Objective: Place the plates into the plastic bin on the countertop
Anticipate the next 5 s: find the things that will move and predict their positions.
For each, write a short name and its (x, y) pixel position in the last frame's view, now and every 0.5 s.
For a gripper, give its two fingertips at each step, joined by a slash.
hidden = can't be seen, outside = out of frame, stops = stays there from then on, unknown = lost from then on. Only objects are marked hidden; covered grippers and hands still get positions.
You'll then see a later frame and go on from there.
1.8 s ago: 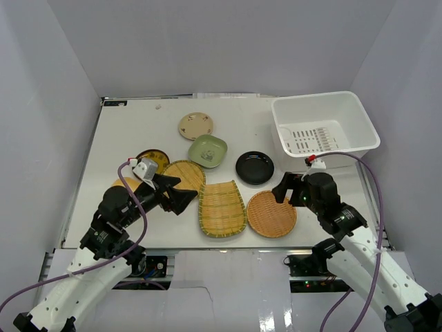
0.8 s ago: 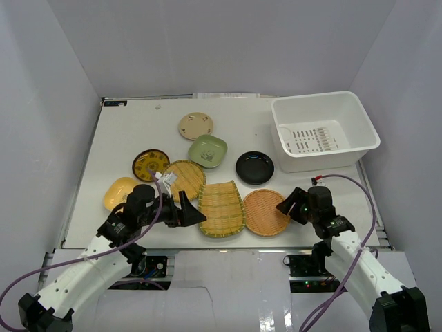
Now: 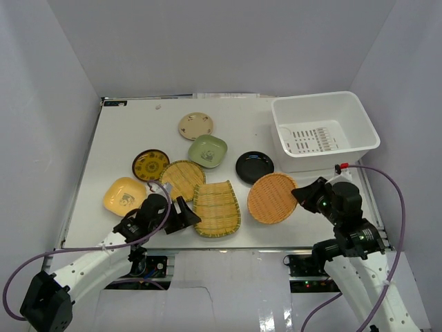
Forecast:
orange woven round plate: (273, 199) (292, 165) (312, 132) (308, 141) (308, 142) (309, 142) (309, 142) (309, 142) (309, 142) hidden hidden
scoop-shaped bamboo tray: (216, 210) (216, 210) (216, 210) (216, 210) (217, 213) (219, 214) (221, 208) (260, 144) (304, 121) (312, 136) (312, 139)
robot's left gripper: (186, 224)/(199, 219) (188, 223)/(199, 220) (189, 222)/(200, 219) (193, 220)/(197, 219) (196, 218)/(197, 218) (198, 217)/(199, 216) (200, 213)/(201, 213) (191, 193)/(205, 191) (170, 197)/(187, 189) (162, 204)/(180, 193) (163, 198)/(174, 189)
robot's right gripper: (293, 191)/(293, 191) (296, 130)/(297, 130) (333, 118)/(334, 119) (315, 129)/(331, 138) (286, 136)/(305, 141) (235, 218)/(252, 216) (237, 212)/(244, 213) (257, 155)/(257, 155) (332, 121)/(333, 122) (321, 132)/(327, 137) (317, 117)/(335, 129)

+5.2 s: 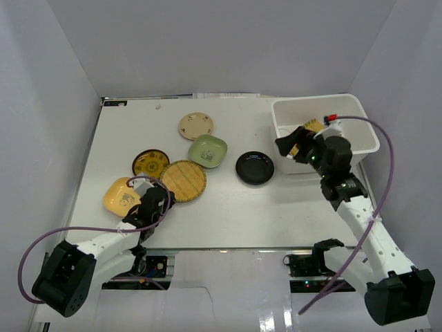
round bamboo plate with green rim: (184, 181) (191, 186) (204, 202) (207, 197) (235, 162) (307, 107) (310, 132) (304, 137) stops
green square plate: (208, 151) (217, 146) (218, 145) (218, 145) (218, 145) (218, 145) (218, 145) (218, 145) (218, 145) (218, 145) (221, 139)
robot's left gripper: (167, 196)/(172, 192) (173, 191)/(174, 190) (183, 200)/(184, 200) (186, 197)/(187, 197) (164, 174)/(180, 179) (158, 180)/(177, 187) (162, 183)/(181, 190) (162, 183)/(181, 189) (150, 173)/(171, 176) (147, 173)/(169, 173) (147, 173)/(168, 173)
robot's right gripper: (277, 140)/(296, 145) (232, 201)/(248, 198) (221, 200)/(236, 197) (222, 202)/(228, 200) (243, 153)/(244, 153) (325, 122)/(326, 122) (320, 140)/(324, 142) (312, 125)/(332, 135) (222, 142)/(235, 134) (212, 163)/(220, 153) (208, 163)/(208, 163)

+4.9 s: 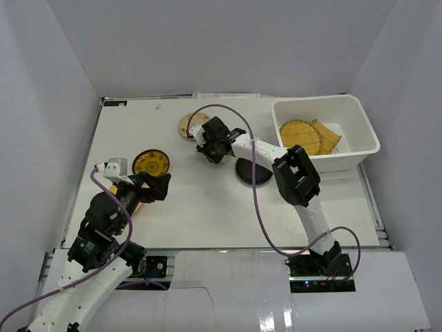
green square plate: (217, 145) (233, 118) (291, 126) (307, 138) (308, 142) (309, 142) (309, 142) (309, 142) (309, 142) (314, 142) hidden
yellow square plate: (124, 196) (124, 196) (124, 196) (124, 196) (124, 196) (124, 196) (127, 200) (157, 199) (240, 162) (304, 134) (307, 139)
robot's left gripper: (147, 173)/(169, 173) (144, 173)/(165, 173) (148, 174)/(168, 178) (148, 175)/(169, 179) (143, 170)/(164, 172) (135, 169)/(156, 168) (135, 169)/(156, 169) (134, 169)/(154, 169) (137, 169)/(158, 169) (145, 169)/(165, 169) (148, 169)/(169, 169)
robot's right gripper: (210, 161)/(211, 159) (215, 148)/(215, 148) (291, 131)/(291, 131) (288, 139)/(299, 138) (217, 146)/(235, 142) (149, 204)/(163, 201) (140, 197)/(146, 197) (169, 198)/(169, 198) (297, 118)/(297, 118) (324, 137)/(326, 138) (300, 124)/(316, 129)

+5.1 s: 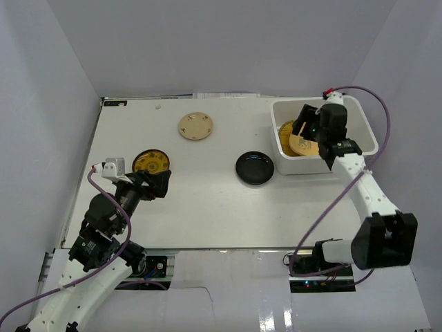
yellow square plate: (307, 139) (308, 139) (308, 139) (308, 139) (308, 139) (308, 139) (308, 139) (310, 139) (319, 140) stops
black round plate: (255, 168) (255, 168) (255, 168) (251, 165) (239, 159) (256, 122) (305, 120) (307, 133) (314, 139) stops
yellow patterned plate with dark rim: (151, 165) (151, 165) (151, 165) (151, 165) (151, 165) (151, 165) (151, 165) (151, 165) (152, 164) (158, 160) (175, 164)
robot's left gripper: (148, 169)/(169, 169) (147, 170)/(168, 170) (147, 170)/(168, 170) (147, 170)/(167, 170) (148, 170)/(169, 170) (163, 174)/(182, 169) (161, 179)/(177, 167) (141, 194)/(150, 176) (139, 181)/(142, 174) (143, 174)/(143, 174) (157, 172)/(157, 172)
robot's right gripper: (294, 124)/(310, 128) (272, 187)/(281, 193) (269, 185)/(273, 190) (264, 177)/(266, 180) (260, 180)/(260, 180) (265, 131)/(265, 131) (320, 129)/(321, 129) (317, 133)/(325, 139) (304, 126)/(318, 132) (224, 143)/(239, 142) (193, 155)/(207, 151)

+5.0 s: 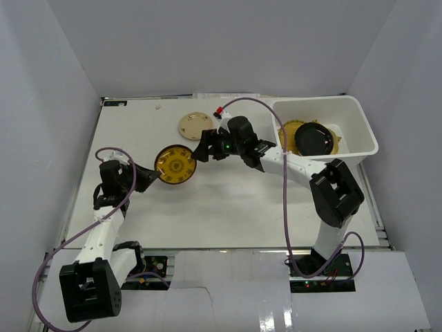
yellow patterned plate with dark rim: (175, 165) (190, 158) (297, 117) (314, 135) (316, 142) stops
beige floral plate: (195, 126) (195, 126) (195, 126) (195, 126) (196, 125) (198, 142) (211, 161) (229, 155) (294, 121) (314, 137) (315, 139)
robot's left gripper: (159, 172)/(159, 172) (164, 171)/(170, 165) (175, 161)/(184, 151) (178, 145)/(188, 134) (181, 134)/(186, 129) (182, 143)/(182, 143) (193, 163)/(193, 163) (187, 170)/(193, 168) (189, 184)/(202, 193) (192, 189)/(204, 202) (189, 187)/(203, 199)
robot's right gripper: (192, 155)/(206, 152) (200, 152)/(200, 152) (311, 118)/(311, 118) (333, 137)/(335, 138) (328, 126)/(343, 137) (250, 142)/(266, 140) (225, 159)/(240, 156) (230, 160)/(230, 160) (320, 126)/(321, 126) (328, 136)/(337, 144) (327, 127)/(345, 139)

